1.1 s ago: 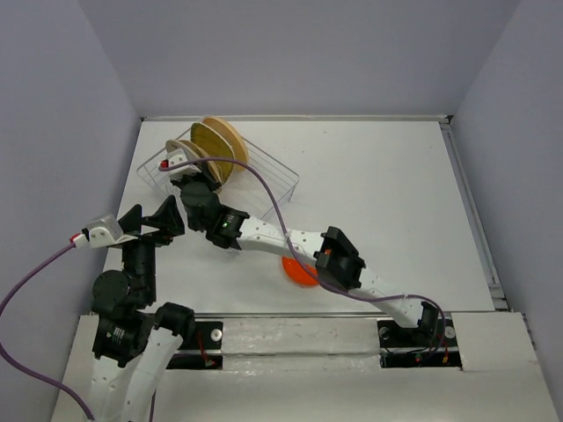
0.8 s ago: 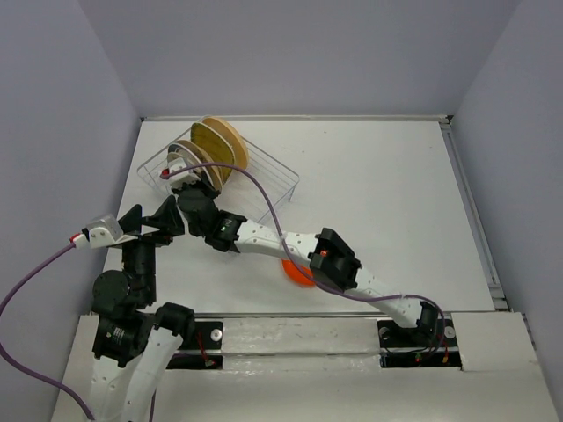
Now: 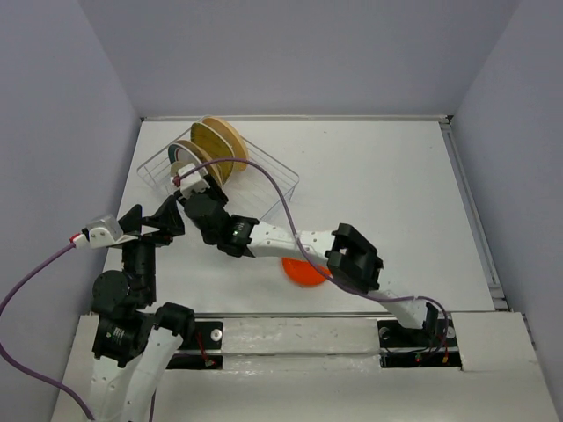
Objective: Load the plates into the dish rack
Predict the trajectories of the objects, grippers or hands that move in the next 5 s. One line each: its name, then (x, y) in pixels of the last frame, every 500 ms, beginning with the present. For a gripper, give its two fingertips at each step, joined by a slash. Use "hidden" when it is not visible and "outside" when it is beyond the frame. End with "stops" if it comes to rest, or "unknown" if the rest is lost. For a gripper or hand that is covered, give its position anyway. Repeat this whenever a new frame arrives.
orange plate: (308, 260) (308, 260) (308, 260) (307, 259) (301, 233) (243, 200) (190, 178) (175, 171) (177, 171) (175, 176) (179, 186)
left gripper: (138, 205)/(172, 196) (144, 204)/(179, 196) (150, 201)/(185, 196) (152, 201)/(186, 196) (150, 201)/(185, 195) (135, 207)/(168, 195) (118, 217)/(148, 197) (112, 223)/(139, 200) stops
right gripper: (186, 194)/(206, 178) (290, 240)/(304, 239) (321, 283)/(331, 268) (324, 267)/(328, 262) (322, 239)/(325, 235) (262, 205)/(265, 201) (203, 185)/(206, 181) (182, 182)/(186, 179) (184, 183)/(187, 180) (182, 187)/(186, 184) (192, 200)/(192, 188)

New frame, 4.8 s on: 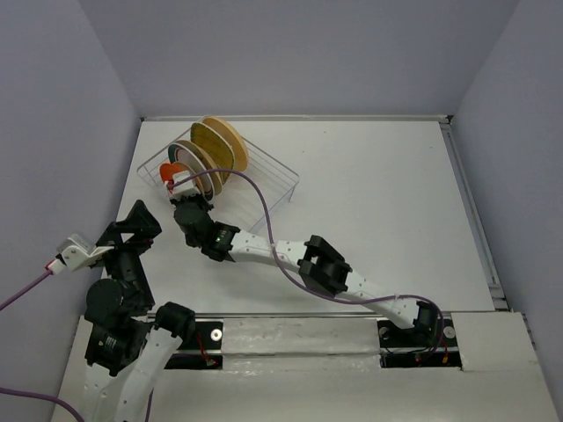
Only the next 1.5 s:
left gripper: (112, 223)/(139, 200) (112, 223)/(139, 201) (125, 214)/(156, 196) (139, 205)/(172, 190)
right gripper: (183, 193)/(186, 191) (204, 209)/(201, 185) (283, 234)/(299, 214) (324, 248)/(348, 237)

